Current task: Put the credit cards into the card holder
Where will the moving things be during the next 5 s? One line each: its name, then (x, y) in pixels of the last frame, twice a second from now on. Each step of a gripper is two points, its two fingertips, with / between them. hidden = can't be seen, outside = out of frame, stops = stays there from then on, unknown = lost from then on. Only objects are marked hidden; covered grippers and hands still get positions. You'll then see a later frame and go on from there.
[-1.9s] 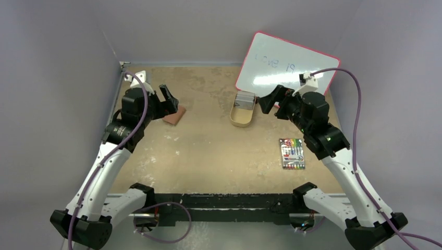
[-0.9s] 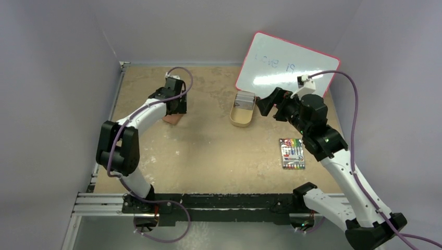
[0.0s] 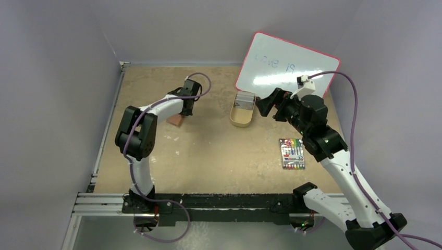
brown leather card holder: (178, 117) (212, 115) (217, 145) (213, 148) stops
robot's left gripper: (182, 113)/(183, 113) (210, 112)/(210, 112) (210, 142)/(212, 140) (198, 146)/(203, 143) (171, 126)/(178, 122) (157, 127)/(165, 123) (160, 129)/(167, 125) (160, 129)/(167, 125) (160, 129)/(168, 125) (165, 130)/(172, 127) (175, 135)/(182, 132)
robot's right gripper: (258, 101)/(275, 104) (253, 113)/(268, 115) (248, 127)/(256, 129) (230, 141)/(237, 141) (208, 139)/(215, 138) (210, 148)/(217, 146) (214, 146)/(219, 145) (213, 144)/(219, 143) (215, 145)/(216, 144) (217, 145)/(217, 145) (215, 141)/(215, 141)

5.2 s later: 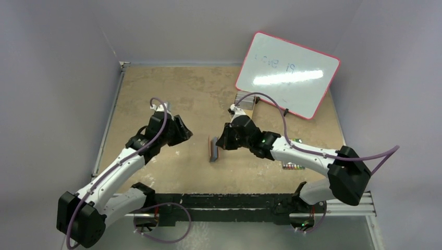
robot's left gripper: (183, 137)/(191, 133) (193, 141)/(201, 137) (193, 142)/(201, 139) (200, 146)/(208, 142) (204, 145)/(211, 141) (202, 147)/(210, 144) (201, 148)/(209, 144) (202, 149)/(202, 149) stops
robot's right gripper: (217, 143)/(217, 143) (219, 143)/(219, 143) (216, 143)/(216, 143) (224, 147)/(224, 147) (218, 144)/(218, 144) (216, 144)/(216, 144) (216, 144)/(216, 144) (219, 144)/(219, 144) (231, 148)/(237, 149) (217, 140)/(227, 141) (208, 147)/(217, 147)

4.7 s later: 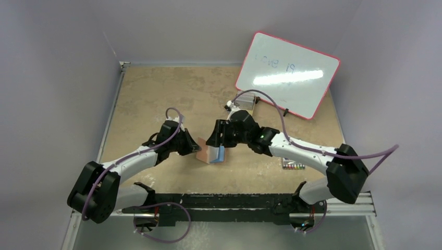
robot's left gripper: (200, 148)/(200, 148) (199, 150)/(200, 150) (198, 151)/(199, 150) (199, 151)/(199, 151) (200, 150)/(200, 150) (200, 150)/(201, 150) (200, 149)/(204, 147) (202, 146)/(208, 142) (201, 147)/(208, 142) (202, 147)/(206, 145) (202, 146)/(204, 145)
robot's right gripper: (208, 142)/(216, 142) (212, 148)/(221, 148) (216, 151)/(227, 152) (211, 148)/(221, 149) (206, 148)/(215, 149) (209, 147)/(212, 147) (211, 149)/(213, 149) (214, 151)/(215, 152) (210, 148)/(212, 148) stops

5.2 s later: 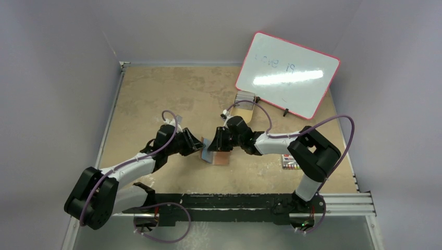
robot's right gripper: (208, 149)/(211, 149) (211, 152)/(213, 152) (212, 153)/(214, 153) (212, 153)/(214, 153) (211, 152)/(214, 152) (208, 148)/(216, 148) (207, 151)/(215, 151) (209, 151)/(216, 151) (218, 151)/(226, 151) (227, 151)/(232, 151) (226, 153)/(230, 152)

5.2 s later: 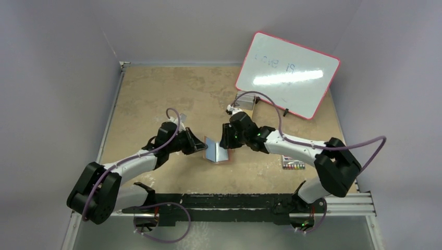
silver credit card: (244, 104) hidden hidden hidden hidden hidden hidden (241, 102) (239, 100) (232, 113) (226, 144)
robot's right gripper: (221, 144)/(226, 143) (232, 102)/(240, 98) (242, 99)/(250, 90) (241, 104)/(248, 94) (242, 101)/(247, 93) (242, 99)/(244, 95) (242, 97)/(243, 96) (243, 97)/(243, 97) (240, 91)/(240, 91) (238, 114)/(238, 114) (227, 137)/(227, 137)

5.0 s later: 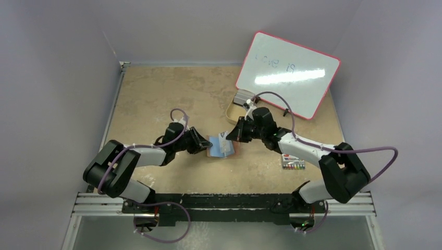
robot's left gripper: (210, 146)/(212, 144) (207, 148)/(208, 147) (207, 148)/(207, 148) stops
robot's right gripper: (227, 137)/(227, 137) (229, 146)/(229, 146) (229, 144)/(229, 144) (228, 144)/(228, 144) (227, 144)/(227, 144) (226, 143)/(226, 143) (226, 142)/(226, 142) (226, 143)/(226, 143) (227, 144)/(227, 144) (228, 145)/(228, 145) (224, 144)/(224, 144)

